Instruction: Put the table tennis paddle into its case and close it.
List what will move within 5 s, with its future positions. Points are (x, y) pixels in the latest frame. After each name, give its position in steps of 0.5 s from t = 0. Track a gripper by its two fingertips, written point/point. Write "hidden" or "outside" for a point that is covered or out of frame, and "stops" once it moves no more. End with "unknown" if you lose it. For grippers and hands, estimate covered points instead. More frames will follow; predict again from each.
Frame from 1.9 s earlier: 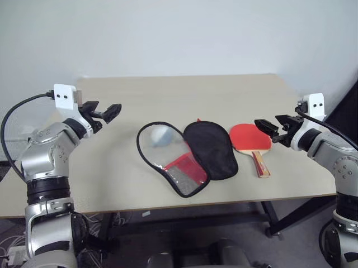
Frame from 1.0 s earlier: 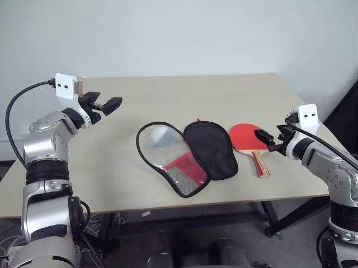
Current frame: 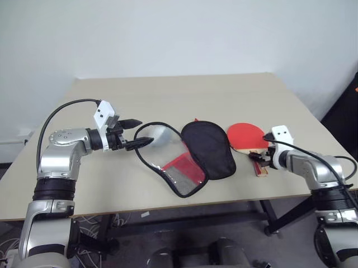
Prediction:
red table tennis paddle: (251, 146) (240, 137) (228, 128) (211, 131) (203, 141) (204, 143) (204, 143) (204, 143) (204, 143) (206, 144) (208, 144)
red and black paddle case: (186, 156) (184, 157) (182, 157) (183, 157) (184, 155) (184, 157) (183, 157) (183, 157) (189, 153) (204, 143) (210, 149)
left gripper: (142, 122)/(154, 139) (139, 119)/(151, 136) (135, 117)/(149, 133) (134, 115)/(148, 131) (134, 117)/(149, 132) (133, 116)/(148, 131) (115, 112)/(132, 128) (115, 130)/(122, 137) (142, 138)/(145, 140) (187, 128)/(189, 131) (195, 151)/(197, 154)
right gripper: (249, 155)/(264, 149) (239, 149)/(251, 144) (229, 144)/(238, 140) (214, 147)/(222, 144) (206, 155)/(215, 152) (205, 157)/(215, 152) (211, 150)/(223, 135) (238, 123)/(257, 113) (252, 109)/(274, 102) (252, 104)/(275, 97) (259, 100)/(282, 93)

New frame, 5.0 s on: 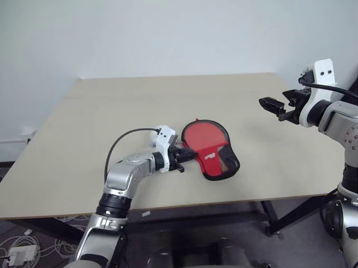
red table tennis paddle: (208, 144) (208, 144) (208, 144) (209, 144) (210, 144) (211, 146) (215, 151) (215, 165) (215, 176) stops
red and black paddle case: (210, 149) (210, 149) (210, 149) (212, 149) (213, 149) (214, 151) (219, 156) (219, 173) (219, 184) (217, 188) (217, 189)
blue and white plush zipper charm: (161, 136) (161, 136) (161, 136) (161, 136) (161, 136) (164, 136) (172, 137) (175, 143) (175, 151) stops
left gripper: (195, 151)/(197, 154) (205, 164)/(206, 166) (210, 169)/(211, 171) (214, 167)/(215, 170) (217, 160)/(218, 163) (215, 162)/(216, 165) (214, 170)/(216, 173) (207, 190)/(208, 193) (207, 204)/(208, 208) (188, 175)/(191, 180) (173, 152)/(179, 159)
right gripper: (259, 100)/(282, 93) (258, 100)/(282, 94) (255, 101)/(279, 95) (252, 101)/(275, 96) (249, 101)/(272, 96) (247, 101)/(269, 95) (243, 102)/(265, 96) (238, 105)/(259, 99) (233, 108)/(253, 101) (230, 110)/(250, 102) (223, 123)/(237, 117)

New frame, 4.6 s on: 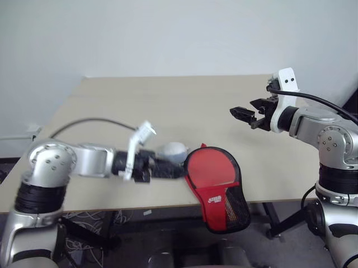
blue and white plush zipper charm: (175, 152) (175, 152) (175, 152) (176, 152) (177, 152) (177, 155) (174, 152) (172, 146) (178, 135) (194, 124) (208, 139)
left gripper: (183, 167)/(186, 173) (170, 148)/(178, 155) (156, 129)/(169, 137) (163, 134)/(175, 142) (171, 139)/(182, 146) (171, 147)/(182, 155) (169, 146)/(177, 151) (168, 142)/(173, 145) (175, 131)/(180, 132) (192, 119)/(196, 121) (207, 133)/(209, 139)
right gripper: (230, 110)/(250, 102) (222, 126)/(234, 121) (213, 142)/(217, 140) (204, 157)/(207, 155) (197, 166)/(200, 164) stops

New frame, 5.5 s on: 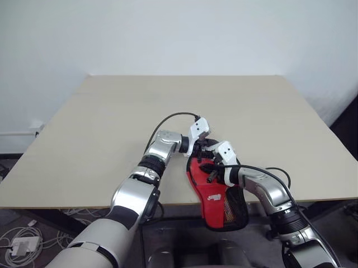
blue and white plush zipper charm: (220, 150) (222, 150) (224, 150) (226, 150) (226, 150) (224, 146) (220, 139) (223, 135) (238, 136) (255, 148) (265, 165)
left gripper: (219, 142)/(219, 155) (206, 124)/(210, 137) (195, 122)/(199, 128) (198, 145)/(200, 147) (205, 152)/(207, 154) (213, 157)/(214, 159) (217, 163)/(219, 165) (215, 166)/(216, 169) (215, 166)/(216, 169) (216, 167)/(217, 169) (217, 169)/(219, 171)
right gripper: (199, 167)/(201, 165) (201, 171)/(204, 167) (208, 168)/(216, 157) (214, 154)/(227, 138) (216, 153)/(229, 138) (218, 148)/(228, 137) (218, 138)/(224, 132) (221, 134)/(226, 129) (237, 134)/(241, 129) (255, 145)/(259, 140) (265, 163)/(270, 157)

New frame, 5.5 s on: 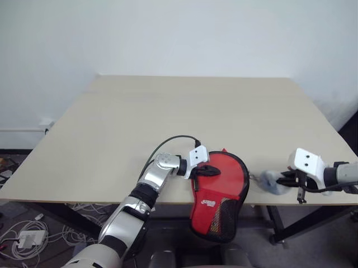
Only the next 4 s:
blue and white plush zipper charm: (274, 182) (273, 209) (269, 231) (268, 234) (266, 238) (260, 249) (255, 260) (249, 257) (207, 250)
left gripper: (219, 171)/(221, 173) (219, 172)/(220, 174) (219, 173)/(221, 175) (219, 173)/(220, 175) (220, 172)/(222, 174) (221, 172)/(222, 174) (221, 172)/(222, 174) (219, 171)/(220, 173) (186, 126)/(196, 143)
right gripper: (276, 181)/(280, 173) (276, 210)/(279, 200) (275, 240)/(277, 228) (274, 241)/(275, 231) (272, 246)/(273, 234) (266, 256)/(267, 247) (260, 267)/(262, 260) (258, 267)/(252, 247) (241, 173)/(248, 146)

